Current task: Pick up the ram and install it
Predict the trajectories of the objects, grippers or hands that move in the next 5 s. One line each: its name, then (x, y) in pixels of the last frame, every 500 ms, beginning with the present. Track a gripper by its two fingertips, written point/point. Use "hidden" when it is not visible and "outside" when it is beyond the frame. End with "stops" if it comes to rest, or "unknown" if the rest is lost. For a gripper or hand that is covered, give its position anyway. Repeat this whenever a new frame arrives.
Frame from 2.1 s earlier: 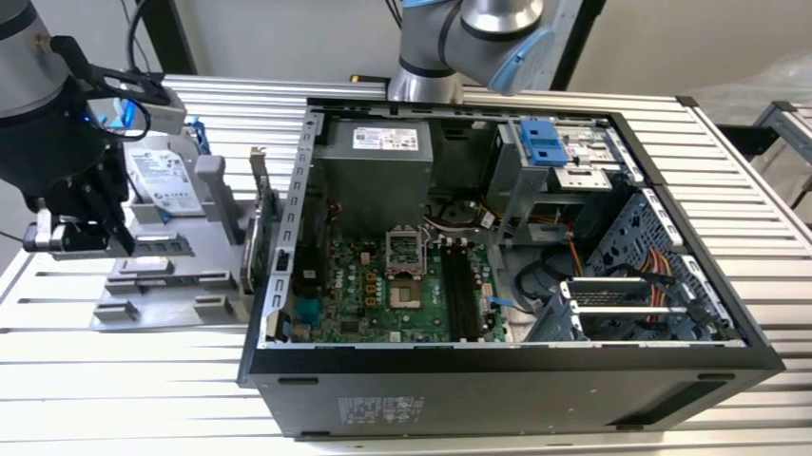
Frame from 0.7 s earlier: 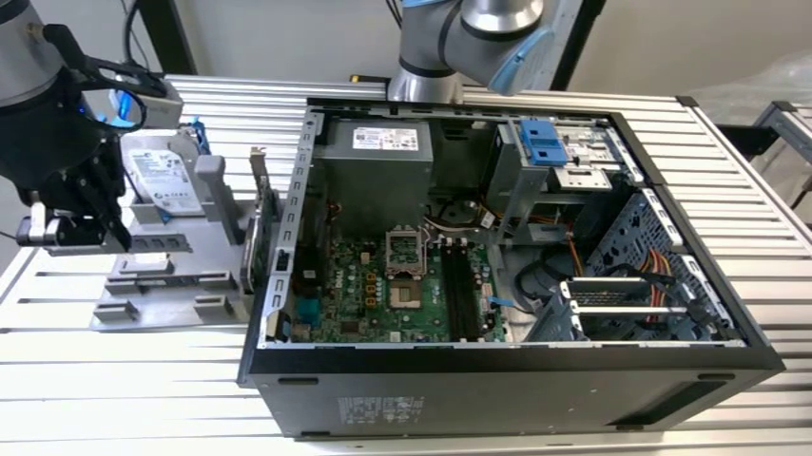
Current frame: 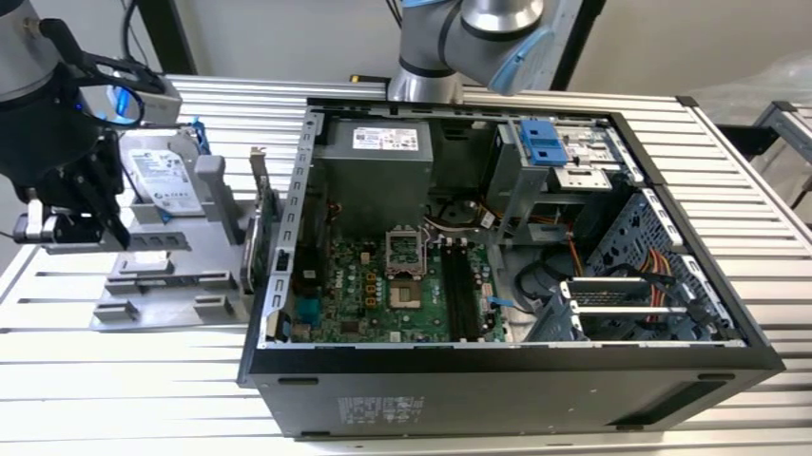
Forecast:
RAM stick: (115, 242) (115, 241) (114, 240) (112, 238) (111, 237) (110, 235) (108, 233) (106, 232) (105, 230) stops
gripper: (117, 243)/(117, 243) (116, 242)/(116, 242) (115, 241)/(115, 241) (113, 239)/(113, 239) (112, 237)/(112, 237) (110, 235)/(110, 235) (109, 234)/(109, 234) (108, 232)/(108, 232) stops

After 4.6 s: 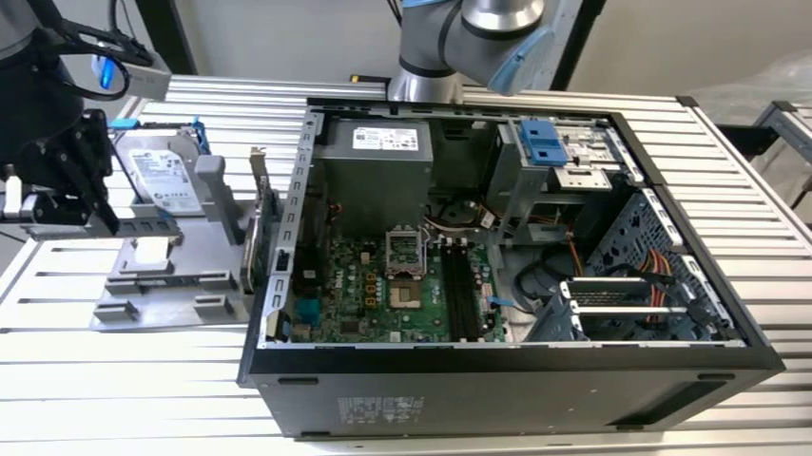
RAM stick: (103, 228) (101, 227) (100, 225) (99, 224) (97, 222) (96, 220) (95, 218) (93, 216) stops
gripper: (105, 228)/(105, 228) (104, 226)/(104, 226) (103, 225)/(103, 225) (102, 224)/(102, 224) (101, 222)/(101, 222) (100, 221)/(100, 221) (99, 219)/(99, 219) (97, 217)/(97, 217) stops

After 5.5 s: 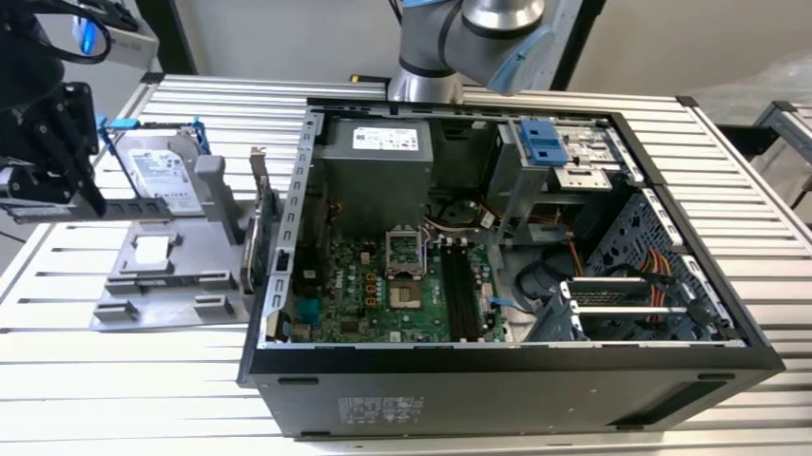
RAM stick: (88, 210) (86, 208) (84, 205) (82, 202) (81, 200) (79, 198) (78, 196) (77, 195) (76, 193) stops
gripper: (92, 210)/(92, 210) (90, 207)/(90, 207) (87, 203)/(87, 203) (86, 201)/(86, 201) (84, 199)/(84, 199) (83, 198)/(83, 198) (83, 196)/(83, 196) (82, 195)/(82, 195) (81, 194)/(81, 194) stops

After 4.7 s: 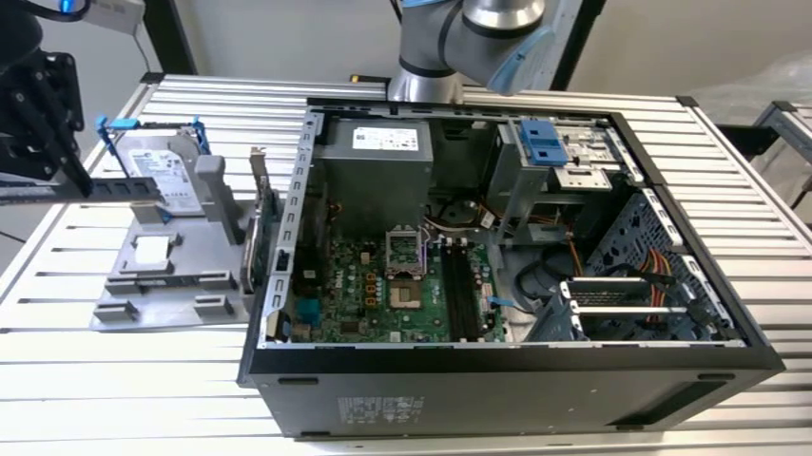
RAM stick: (74, 190) (72, 188) (71, 187) (70, 185) (69, 184) (69, 183) (67, 181) (65, 179) (64, 177) stops
gripper: (78, 190)/(78, 190) (77, 188)/(77, 188) (76, 186)/(76, 186) (75, 185)/(75, 185) (74, 184)/(74, 184) (73, 183)/(73, 183) (71, 181)/(71, 181) (70, 179)/(70, 179) (68, 176)/(68, 176) stops

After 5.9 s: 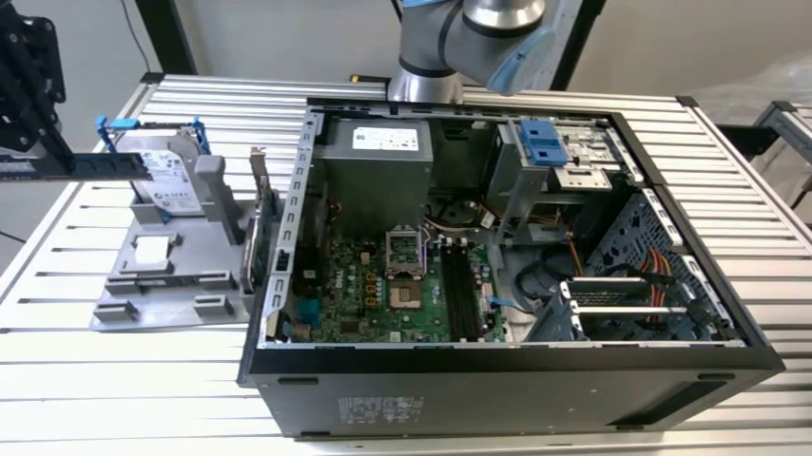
RAM stick: (57, 167) (54, 163) (52, 160) (52, 158) (58, 158) (67, 158) (77, 158) (85, 158) (94, 158) (102, 158) (111, 158)
gripper: (61, 167)/(61, 167) (58, 162)/(58, 162) (56, 159)/(56, 159) (55, 158)/(55, 158) (62, 158)/(62, 158) (72, 158)/(72, 158) (84, 158)/(84, 158) (93, 158)/(93, 158) (101, 159)/(101, 159) (109, 159)/(109, 159) (119, 159)/(119, 159)

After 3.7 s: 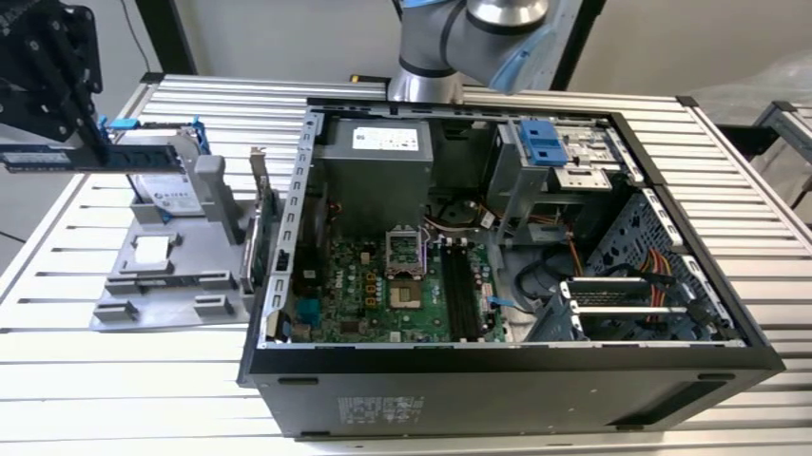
RAM stick: (89, 158) (97, 158) (106, 158) (114, 158) (124, 159) (133, 160) (140, 160) (146, 160) (152, 160) (159, 160) (165, 161)
gripper: (96, 159)/(96, 159) (104, 159)/(104, 159) (112, 159)/(112, 159) (124, 159)/(124, 159) (134, 159)/(134, 159) (143, 159)/(143, 159) (150, 159)/(150, 159) (156, 159)/(156, 159) (162, 160)/(162, 160) (168, 160)/(168, 160) (173, 161)/(173, 161)

